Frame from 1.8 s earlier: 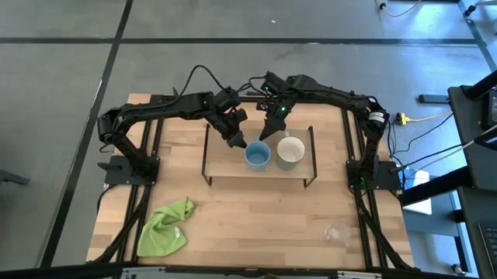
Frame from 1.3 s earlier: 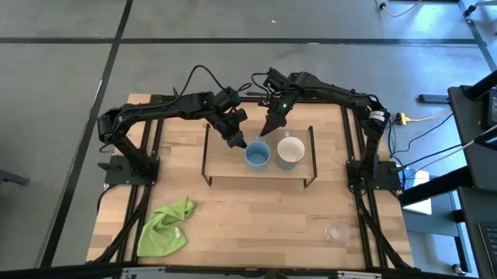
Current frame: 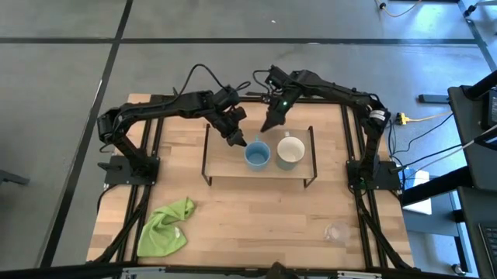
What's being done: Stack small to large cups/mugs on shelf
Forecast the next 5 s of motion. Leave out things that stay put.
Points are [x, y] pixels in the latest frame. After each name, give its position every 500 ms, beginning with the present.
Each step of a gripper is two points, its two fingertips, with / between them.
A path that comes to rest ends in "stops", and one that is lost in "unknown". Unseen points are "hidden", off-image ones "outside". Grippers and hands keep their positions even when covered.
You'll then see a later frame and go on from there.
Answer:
robot's left gripper: [246, 145]/[246, 146] [236, 122]/[236, 123] [201, 121]/[201, 123] [215, 172]/[214, 174] [213, 194]/[212, 197] [228, 191]/[227, 193] [237, 189]/[237, 191] [221, 183]/[221, 185] [219, 182]/[218, 184] [218, 182]/[218, 184] [217, 188]/[216, 190]
robot's right gripper: [261, 132]/[261, 132] [266, 98]/[267, 97] [300, 100]/[301, 99] [315, 176]/[315, 175] [338, 219]/[339, 218] [305, 220]/[306, 219] [267, 218]/[267, 218] [255, 201]/[255, 201] [250, 190]/[250, 190] [251, 186]/[251, 186] [251, 179]/[251, 179]

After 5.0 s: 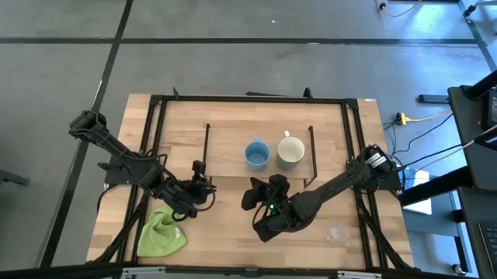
robot's left gripper: [217, 188]/[216, 190] [217, 188]/[216, 190] [216, 190]/[215, 192] [215, 193]/[214, 195] [215, 193]/[214, 195] [215, 193]/[214, 195] [215, 193]/[214, 195] [215, 193]/[214, 195] [215, 198]/[215, 201] [217, 206]/[216, 208] [220, 202]/[219, 204]
robot's right gripper: [251, 179]/[251, 179] [252, 176]/[252, 176] [251, 173]/[251, 173] [250, 171]/[250, 171] [250, 169]/[250, 169] [250, 168]/[250, 168] [251, 167]/[251, 167] [251, 174]/[252, 174] [259, 211]/[260, 211] [297, 222]/[298, 221] [340, 261]/[341, 260]

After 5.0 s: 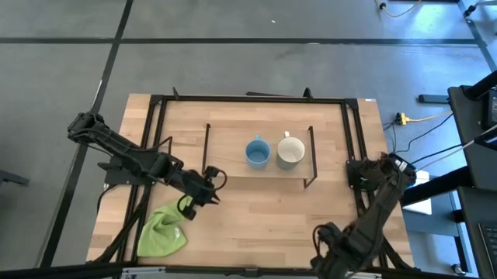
robot's left gripper: [220, 202]/[219, 204] [219, 202]/[218, 204] [219, 202]/[218, 204] [220, 199]/[219, 202] [221, 197]/[221, 199] [221, 196]/[221, 198] [222, 194]/[222, 196] [223, 191]/[223, 193] stops
robot's right gripper: [340, 261]/[341, 260] [336, 252]/[343, 248] [336, 245]/[343, 239] [338, 248]/[346, 242] [335, 247]/[341, 241] [336, 247]/[340, 243] [329, 245]/[330, 245] [289, 243]/[290, 242] [259, 240]/[259, 240] [250, 235]/[250, 235] [241, 240]/[244, 233]

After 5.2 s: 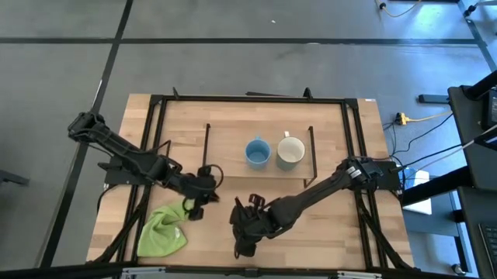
clear plastic cup: hidden hidden [245, 230] [245, 230] [245, 230] [246, 229] [248, 227] [250, 224] [253, 219] [254, 215] [254, 213]
robot's left gripper: [220, 199]/[220, 201] [216, 238]/[216, 240] [232, 251]/[232, 252] [235, 256]/[235, 258] [238, 251]/[239, 251] [241, 248]/[241, 248] [241, 240]/[241, 240] [240, 231]/[240, 231] [241, 221]/[241, 221] [244, 206]/[244, 207] [240, 216]/[241, 217]
robot's right gripper: [237, 231]/[240, 222] [263, 207]/[267, 200] [272, 214]/[276, 210] [281, 224]/[282, 224] [280, 221]/[280, 221] [275, 225]/[275, 225] [267, 230]/[267, 230] [263, 235]/[263, 235] [251, 243]/[252, 243] [243, 240]/[244, 239] [276, 212]/[277, 212]

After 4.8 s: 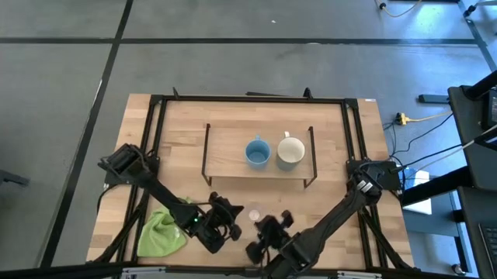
clear plastic cup: [254, 213] [254, 212] hidden hidden hidden hidden [236, 226] [233, 227] hidden hidden hidden
robot's left gripper: [243, 208]/[244, 208] [233, 230]/[233, 231] [224, 241]/[225, 246] [219, 237]/[220, 242] [217, 236]/[217, 240] [217, 235]/[217, 240] [215, 237]/[215, 242] [220, 248]/[220, 249] [224, 233]/[224, 234] [230, 217]/[230, 217] [234, 210]/[234, 210]
robot's right gripper: [254, 225]/[255, 225] [264, 225]/[267, 223] [262, 213]/[273, 206] [260, 215]/[269, 210] [257, 217]/[265, 214] [247, 221]/[249, 221] [241, 220]/[247, 218] [235, 206]/[235, 206] [238, 203]/[238, 203] [241, 215]/[241, 215] [248, 237]/[250, 236]

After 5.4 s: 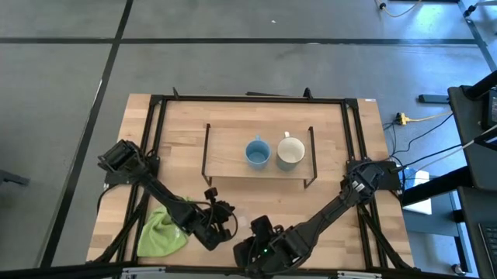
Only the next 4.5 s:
robot's left gripper: [235, 208]/[235, 208] [238, 203]/[238, 203] [238, 206]/[238, 206] [232, 213]/[232, 214] [223, 221]/[223, 223] [217, 229]/[217, 231] stops
robot's right gripper: [244, 242]/[248, 241] [247, 245]/[251, 243] [246, 243]/[250, 241] [251, 233]/[255, 231] [251, 229]/[258, 225] [249, 220]/[256, 217] [248, 218]/[255, 214] [248, 219]/[255, 216] [248, 221]/[254, 218] [249, 220]/[251, 219]

